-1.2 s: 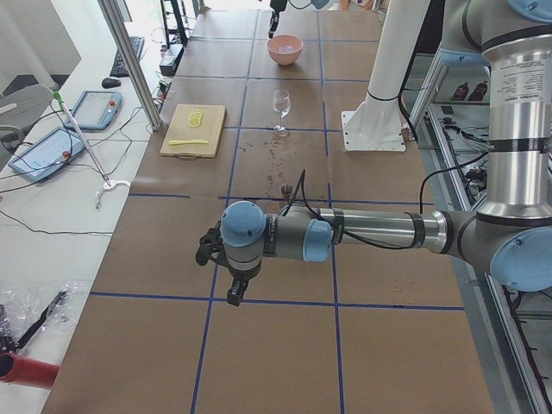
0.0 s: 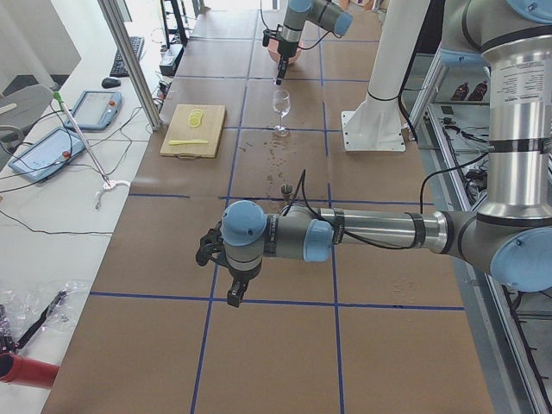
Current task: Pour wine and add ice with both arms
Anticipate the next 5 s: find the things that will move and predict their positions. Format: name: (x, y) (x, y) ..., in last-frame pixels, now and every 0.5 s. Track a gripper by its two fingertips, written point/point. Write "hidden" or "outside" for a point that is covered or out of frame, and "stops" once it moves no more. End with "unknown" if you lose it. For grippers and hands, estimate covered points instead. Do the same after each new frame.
small clear ice cube: (279, 85) (282, 91) (283, 97) (282, 104) (281, 110) stops
robot's right gripper: (277, 86)/(277, 83) (278, 96)/(279, 93) (285, 96)/(285, 92) (287, 97)/(288, 92) (287, 95)/(289, 82) (277, 73)/(277, 61) (267, 53)/(264, 42) (270, 32)/(267, 21) (275, 14)/(274, 4) (284, 8)/outside (284, 10)/(282, 2)

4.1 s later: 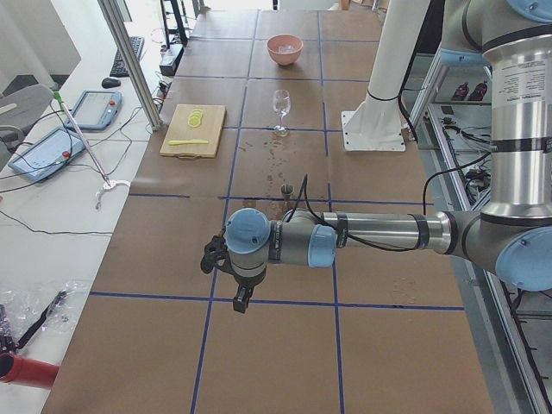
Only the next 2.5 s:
robot's left gripper: (244, 305)/(256, 274) (244, 304)/(256, 273) (243, 303)/(255, 272) (240, 299)/(253, 269) (239, 296)/(253, 266) (238, 294)/(252, 265)
robot's right gripper: (277, 11)/(276, 1) (285, 8)/outside (283, 11)/(282, 2) (283, 11)/(282, 3) (285, 14)/(284, 7) (289, 15)/(288, 9)

